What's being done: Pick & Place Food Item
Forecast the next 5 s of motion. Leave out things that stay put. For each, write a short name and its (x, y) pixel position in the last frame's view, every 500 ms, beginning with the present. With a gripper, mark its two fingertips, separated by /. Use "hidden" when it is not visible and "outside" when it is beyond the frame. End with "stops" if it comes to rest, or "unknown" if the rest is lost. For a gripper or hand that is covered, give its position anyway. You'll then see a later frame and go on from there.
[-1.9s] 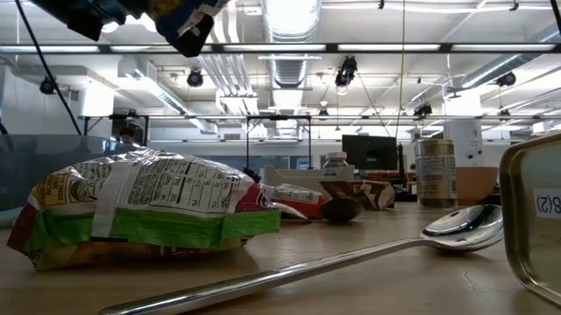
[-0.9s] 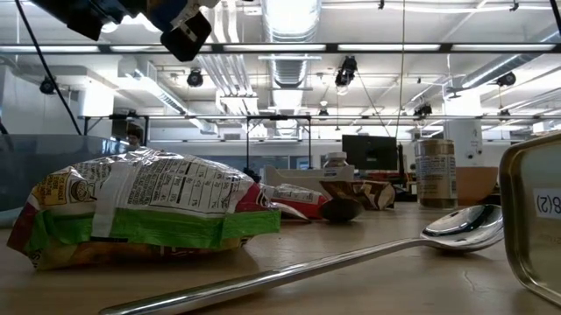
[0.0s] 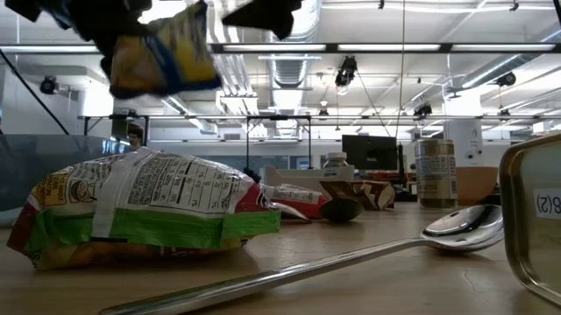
yellow and blue snack bag: (165, 53) (137, 91) (104, 97) (72, 102) (83, 109) (82, 122) (82, 135) (84, 145) (89, 153) (92, 171) hidden
robot's left gripper: (153, 47)/(153, 47) (131, 75)/(131, 75) (102, 77)/(102, 77) (74, 84)/(74, 84) (86, 87)/(86, 87) (84, 102)/(84, 102) (80, 118)/(80, 118) (80, 128)/(80, 128) (88, 135)/(88, 135) (95, 156)/(95, 156) (93, 159)/(93, 159)
robot's right gripper: outside/(224, 23) (236, 48)/(247, 69) (252, 88)/(266, 99) (257, 94)/(270, 104) (259, 96)/(272, 105) (258, 95)/(270, 104) stops

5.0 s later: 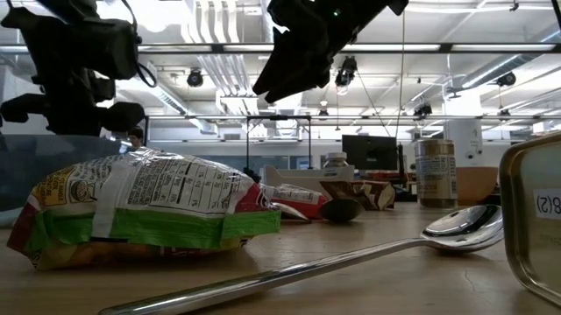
robot's left gripper: (93, 159)/(93, 159) (90, 159)/(92, 159) (77, 154)/(93, 157) (74, 136)/(91, 140) (123, 120)/(137, 120) (167, 112)/(175, 108) (190, 103)/(198, 99) (183, 106)/(191, 102) (182, 98)/(189, 94) stops
robot's right gripper: (256, 92)/(267, 101) (256, 92)/(267, 101) (256, 92)/(267, 101) (256, 92)/(267, 101) (268, 95)/(278, 104) (320, 117)/(325, 122) (340, 127)/(348, 128) (345, 147)/(352, 145) (346, 175)/(356, 168) (361, 201)/(368, 187) (365, 202)/(370, 187)

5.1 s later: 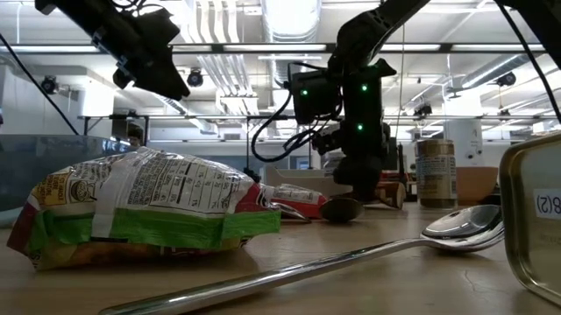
brown snack bag: (372, 195) (374, 195) (366, 183) (324, 131) (296, 87) (285, 72) (279, 60) (274, 48) (268, 44) (262, 50) (254, 47)
robot's left gripper: (181, 99)/(189, 95) (181, 99)/(188, 95) (180, 100)/(187, 96) (201, 82)/(206, 77) (238, 76)/(239, 70) (256, 67)/(251, 53) (256, 60)/(248, 37) (264, 49)/(258, 31) (261, 40)/(260, 39) (256, 44)/(256, 44) (247, 44)/(247, 44)
robot's right gripper: (366, 200)/(370, 187) (370, 194)/(370, 193) (361, 180)/(361, 179) (322, 119)/(322, 119) (295, 75)/(295, 75) (290, 63)/(290, 64) (286, 54)/(286, 55) (274, 32)/(274, 32) (272, 30)/(272, 31) (270, 33)/(269, 44) (292, 76)/(302, 89)

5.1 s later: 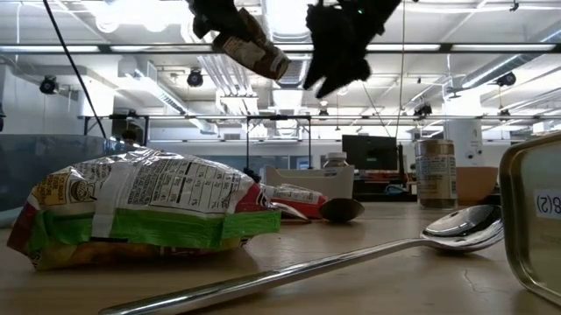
brown snack bag: (252, 46) (264, 88) (276, 121) (277, 145) (270, 154) (259, 158) (254, 161) (255, 161) (254, 165) (253, 169) (253, 172)
white plastic bin: (309, 187) (309, 187) (309, 187) (309, 187) (302, 187) (292, 187) (286, 187) stops
bottle with white cap: (336, 179) (336, 179) (336, 179) (336, 179) (329, 179) (319, 179) (312, 179) stops
robot's left gripper: (250, 41)/(250, 41) (263, 84)/(263, 84) (276, 115)/(276, 115) (282, 140)/(282, 140) (270, 151)/(270, 151) (260, 154)/(260, 154) (256, 155)/(256, 155) (258, 156)/(258, 156) (257, 161)/(257, 161) (255, 165)/(255, 165) (253, 171)/(253, 171)
robot's right gripper: (306, 90)/(318, 99) (344, 119)/(355, 123) (364, 120)/(375, 122) (377, 128)/(388, 131) (378, 133)/(390, 137) (374, 129)/(387, 134) stops

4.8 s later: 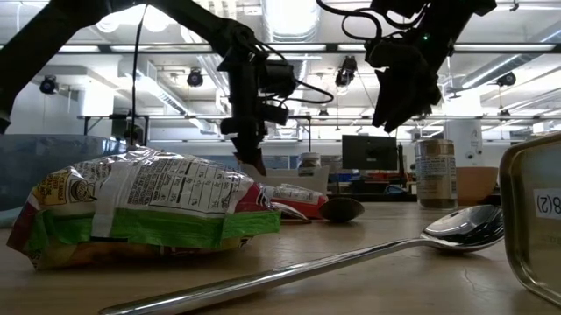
robot's left gripper: (251, 171)/(251, 171) (253, 170)/(253, 170) (253, 167)/(251, 170) (254, 159)/(252, 165) (253, 126)/(253, 130) (254, 118)/(256, 122) (244, 89)/(251, 83) (220, 65)/(227, 53) (217, 62)/(223, 47) stops
robot's right gripper: (374, 127)/(386, 132) (374, 127)/(385, 132) (374, 127)/(385, 132) (374, 127)/(385, 132) (374, 127)/(385, 132) (373, 126)/(384, 132) (386, 132)/(401, 137) (400, 108)/(419, 111) (422, 125)/(442, 124) (417, 138)/(434, 135) (417, 143)/(435, 145)

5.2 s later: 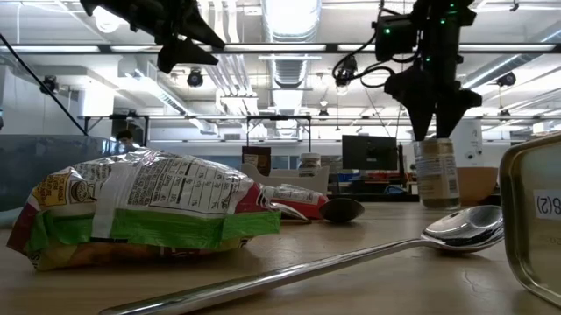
robot's right gripper: (421, 145)/(440, 147) (417, 141)/(437, 146) (414, 141)/(434, 146) (416, 143)/(435, 147) (415, 141)/(434, 146) (392, 116)/(411, 124) (388, 104)/(405, 116) (417, 112)/(443, 118) (417, 118)/(458, 124) (419, 136)/(457, 139) (411, 143)/(448, 146)

